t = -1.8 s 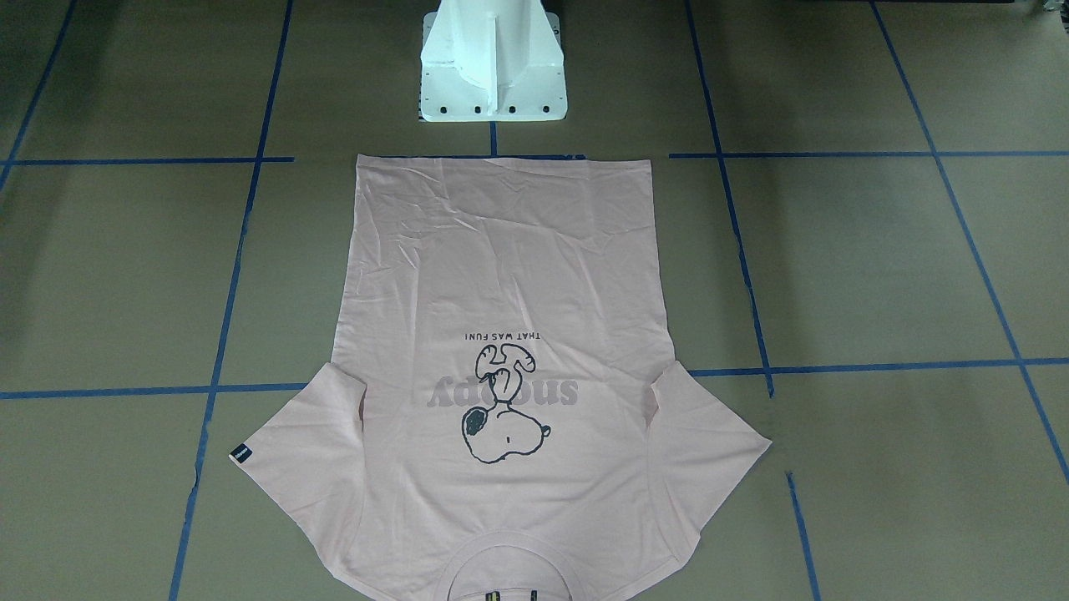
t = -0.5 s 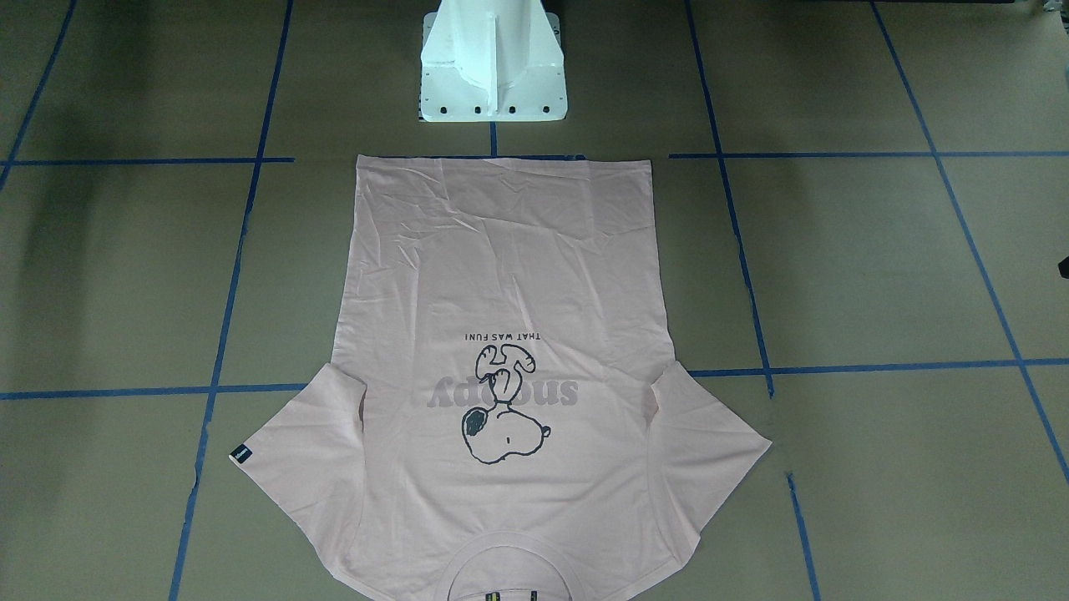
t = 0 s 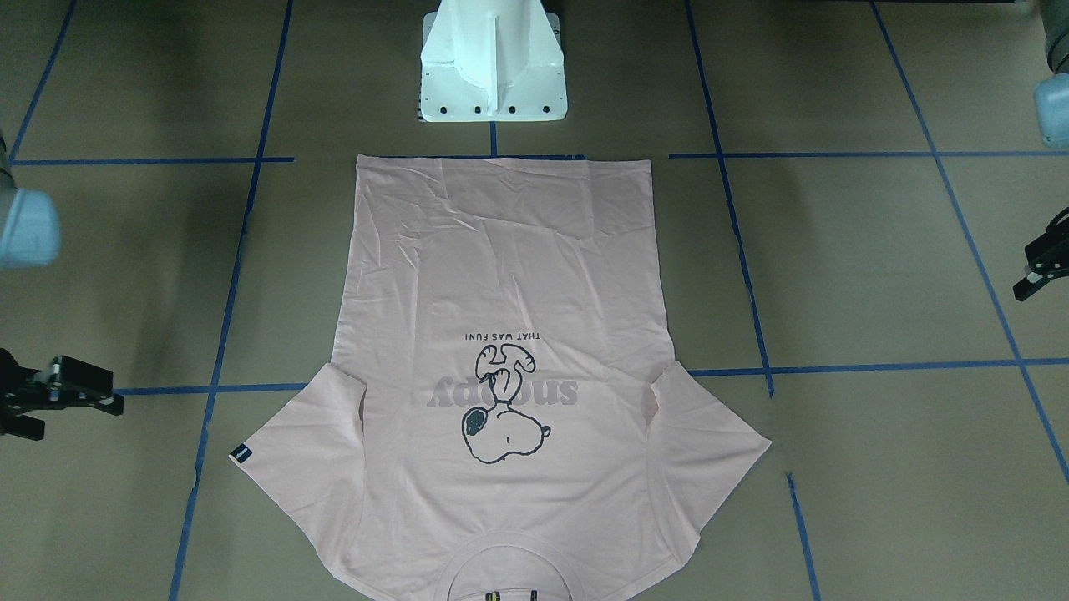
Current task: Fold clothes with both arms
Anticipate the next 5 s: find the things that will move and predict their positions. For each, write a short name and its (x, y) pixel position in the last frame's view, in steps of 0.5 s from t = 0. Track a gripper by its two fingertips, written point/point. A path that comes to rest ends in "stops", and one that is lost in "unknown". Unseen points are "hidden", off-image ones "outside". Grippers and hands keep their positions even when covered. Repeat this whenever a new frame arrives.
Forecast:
robot's left gripper: outside/(1021, 295) outside/(1004, 306) outside/(1002, 307) outside/(1001, 306) outside/(1001, 307) outside/(1001, 307) outside/(1001, 307) outside/(1002, 307) outside/(1003, 306) outside/(1002, 306) (989, 346)/(920, 324)
robot's right gripper: (115, 406)/(42, 430) (240, 451)/(171, 463) (270, 450)/(206, 462) (274, 447)/(215, 458) (271, 452)/(229, 460) (260, 460)/(256, 461) (281, 455)/(280, 455) (349, 441)/(348, 441) (416, 460)/(415, 460) (458, 451)/(418, 462) (432, 417)/(362, 423)

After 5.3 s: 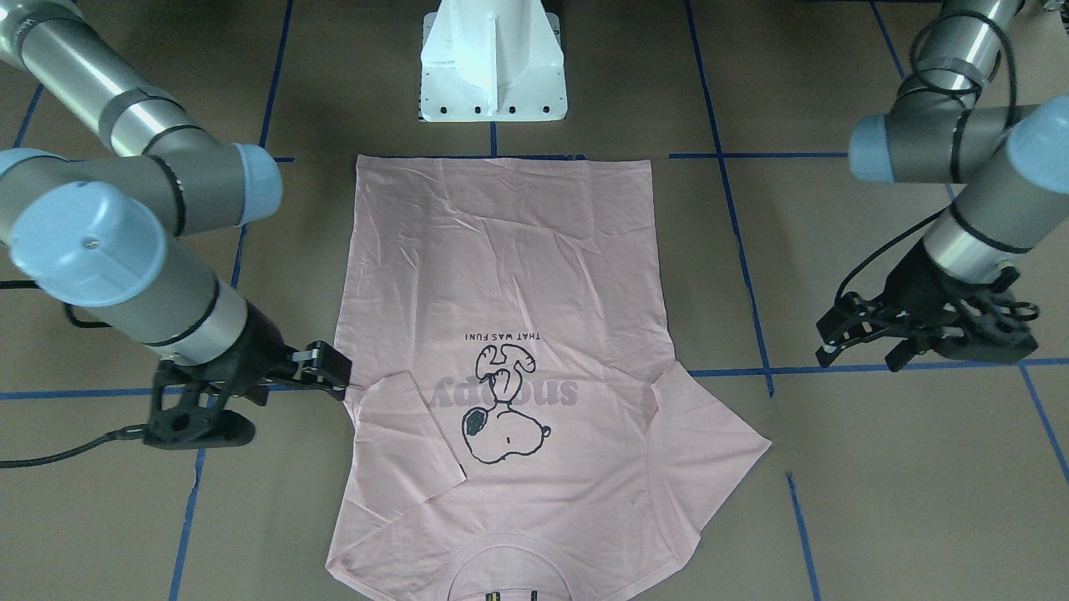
robot's left gripper: (888, 367)/(823, 361) (830, 427)/(770, 430) (799, 440)/(742, 442) (785, 446)/(740, 447) (763, 448)/(745, 448) (730, 432)/(729, 432) (641, 431)/(640, 431) (578, 446)/(575, 447) (588, 412)/(534, 411) (653, 309)/(591, 304) (703, 231)/(644, 223)
robot's right gripper: (342, 392)/(271, 398) (212, 384)/(136, 397) (195, 383)/(118, 398) (188, 382)/(112, 396) (188, 383)/(111, 396) (187, 383)/(111, 397) (187, 383)/(112, 396) (199, 377)/(124, 392) (207, 370)/(132, 384) (254, 301)/(186, 304) (321, 198)/(267, 200)

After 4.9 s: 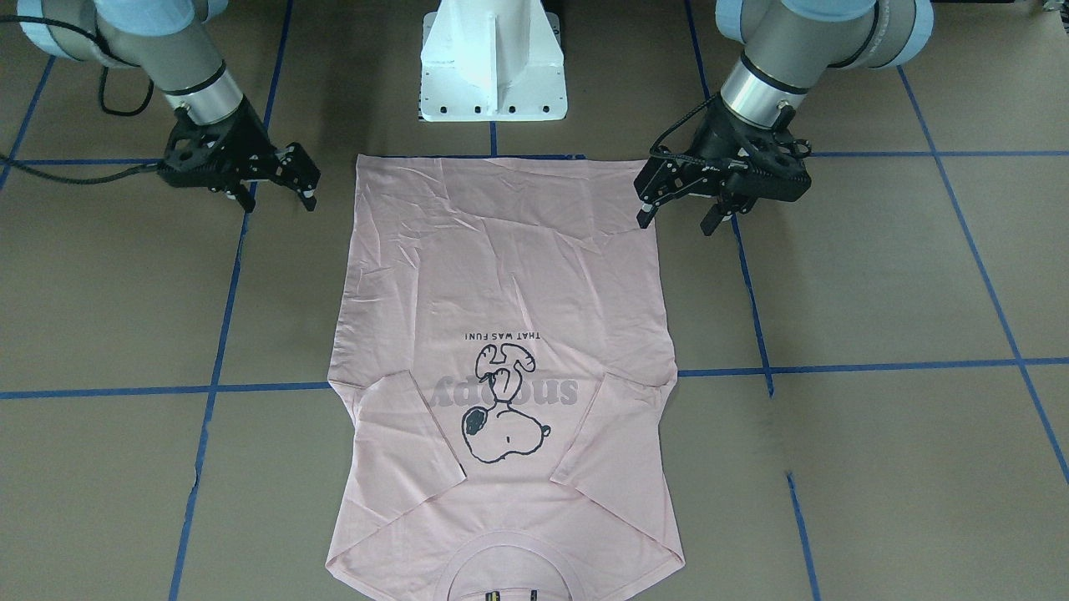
robot's left gripper: (701, 234)/(642, 227) (708, 226)/(650, 219) (707, 226)/(649, 219) (706, 226)/(649, 218) (706, 226)/(648, 218) (704, 225)/(647, 218) (704, 225)/(646, 217) (703, 224)/(645, 216) (703, 224)/(645, 216) (700, 223)/(643, 216) (673, 184)/(625, 190)
robot's right gripper: (311, 210)/(254, 212) (362, 159)/(311, 160) (392, 157)/(343, 157) (391, 160)/(343, 160) (387, 162)/(342, 161) (385, 167)/(339, 165) (387, 168)/(343, 167) (389, 169)/(348, 167) (373, 171)/(364, 171) (372, 167)/(371, 167) (376, 160)/(375, 160)

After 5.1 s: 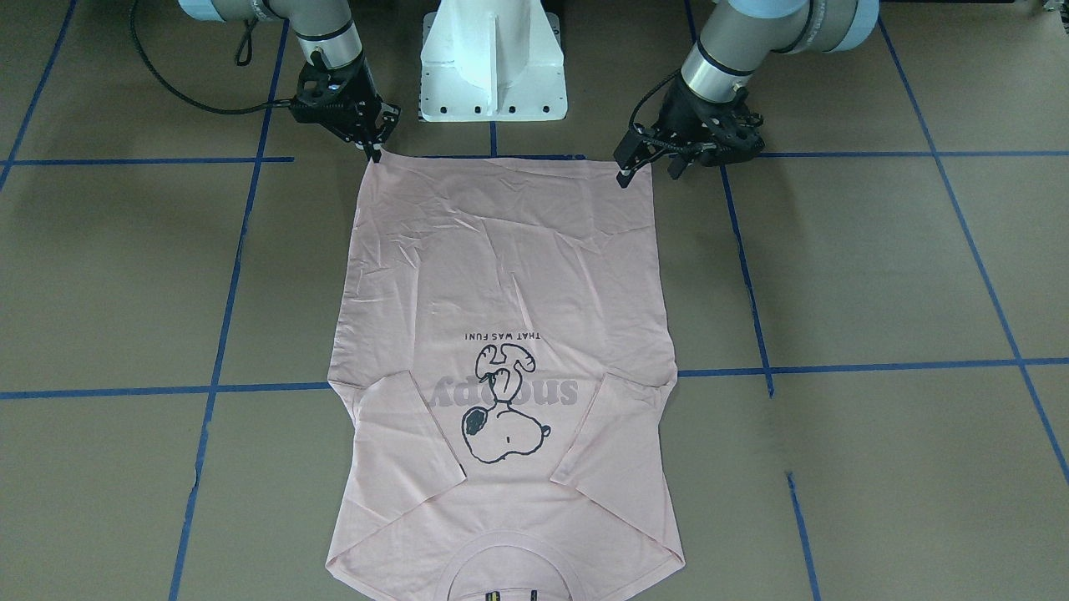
pink Snoopy T-shirt: (504, 387) (504, 387) (504, 387) (504, 387) (504, 387) (504, 387) (504, 387) (502, 357) (498, 311) (496, 306) (496, 341)
robot's left gripper: (669, 178)/(622, 184) (649, 155)/(608, 170) (657, 152)/(617, 170) (660, 157)/(621, 175) (661, 162)/(625, 179) (652, 168)/(632, 177) (639, 167)/(638, 168) (631, 132)/(630, 133) (625, 64)/(624, 64) (618, 67)/(617, 67) (659, 181)/(658, 181)
robot's right gripper: (377, 160)/(376, 160) (378, 160)/(377, 160) (378, 160)/(377, 160) (379, 159)/(378, 159) (379, 158)/(378, 158) (379, 158)/(377, 158) (377, 157)/(376, 157) (371, 129)/(370, 129) (355, 74)/(354, 74) (356, 103)/(355, 103) (323, 222)/(322, 222)

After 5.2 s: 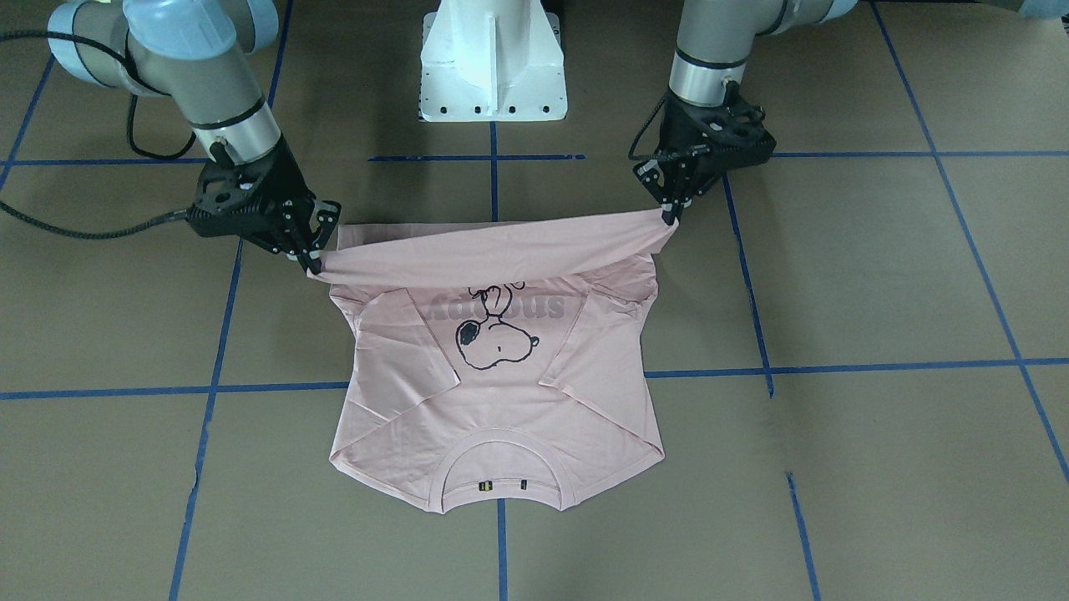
pink Snoopy T-shirt: (496, 356) (498, 369) (499, 377) stops
robot's left gripper: (671, 226)/(670, 227) (690, 339)/(688, 339) (705, 405)/(704, 405) (695, 424)/(694, 424) (696, 423)/(682, 427) (711, 402)/(651, 416) (700, 382)/(639, 395) (684, 364)/(623, 376) (676, 358)/(615, 369) stops
robot's right gripper: (316, 274)/(314, 274) (314, 367)/(312, 367) (316, 456)/(314, 456) (326, 473)/(325, 473) (336, 469)/(312, 469) (335, 412)/(272, 419) (337, 321)/(275, 321) (358, 303)/(301, 299) (367, 295)/(311, 291) (364, 295)/(313, 291) (349, 294)/(334, 293)

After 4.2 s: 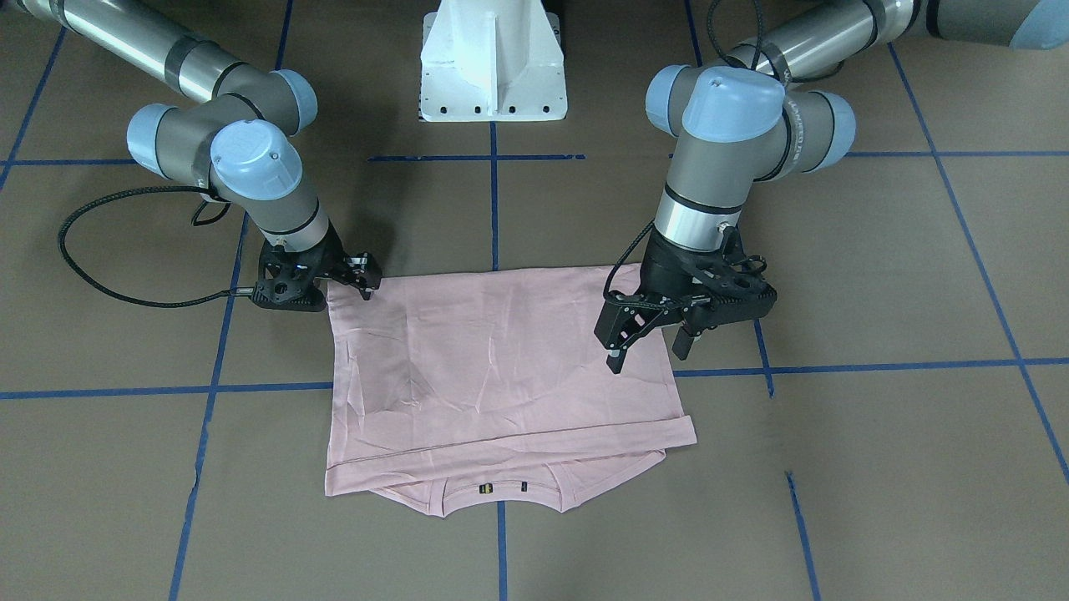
pink Snoopy T-shirt: (501, 384) (497, 381) (493, 379) (474, 349) (442, 297) (413, 249) stops
robot's left gripper: (676, 358)/(615, 369) (676, 358)/(615, 369) (676, 358)/(615, 369) (674, 356)/(613, 366) (671, 352)/(609, 362) (659, 333)/(598, 342) (623, 258)/(573, 276) (594, 219)/(551, 240) (594, 224)/(555, 244) (584, 237)/(569, 245) (583, 250)/(582, 251)
robot's right gripper: (368, 294)/(312, 290) (354, 295)/(326, 293) (344, 291)/(342, 291) (326, 240)/(324, 240) (340, 135)/(339, 135) (375, 96)/(348, 95) (376, 124)/(325, 122) (363, 154)/(311, 150) stops

